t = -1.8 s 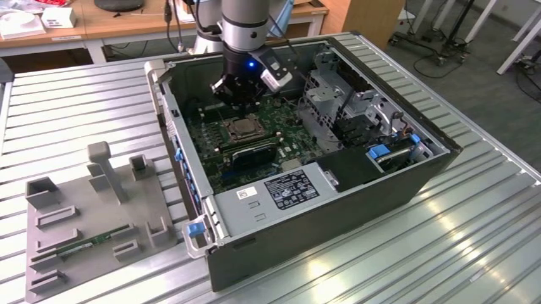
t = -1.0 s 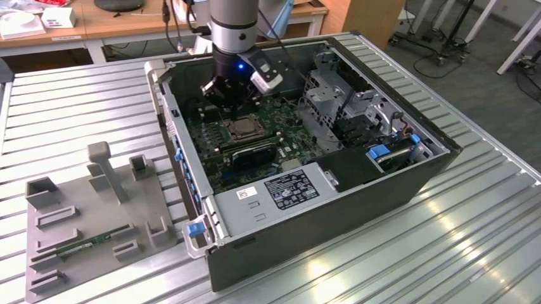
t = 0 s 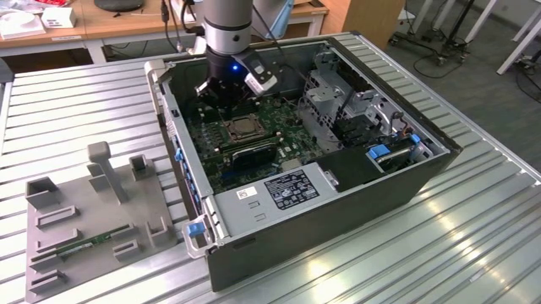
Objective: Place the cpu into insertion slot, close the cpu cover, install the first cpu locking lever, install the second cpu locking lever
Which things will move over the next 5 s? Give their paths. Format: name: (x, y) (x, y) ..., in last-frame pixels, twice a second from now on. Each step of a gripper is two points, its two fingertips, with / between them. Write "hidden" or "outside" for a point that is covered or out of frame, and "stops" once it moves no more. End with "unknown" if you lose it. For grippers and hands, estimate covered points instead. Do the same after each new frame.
metal cpu locking lever: (221, 113) (221, 113) (221, 113) (221, 113) (221, 113) (221, 113) (221, 113) (223, 111) (228, 110) (236, 109) (236, 109)
gripper: (228, 119)/(228, 119) (225, 119)/(225, 119) (221, 120)/(220, 120) (217, 119)/(217, 119) (214, 115)/(213, 115) (212, 111)/(212, 111) (212, 111)/(212, 111) (215, 110)/(215, 111) (221, 109)/(220, 109) (226, 108)/(226, 108) (227, 108)/(227, 108)

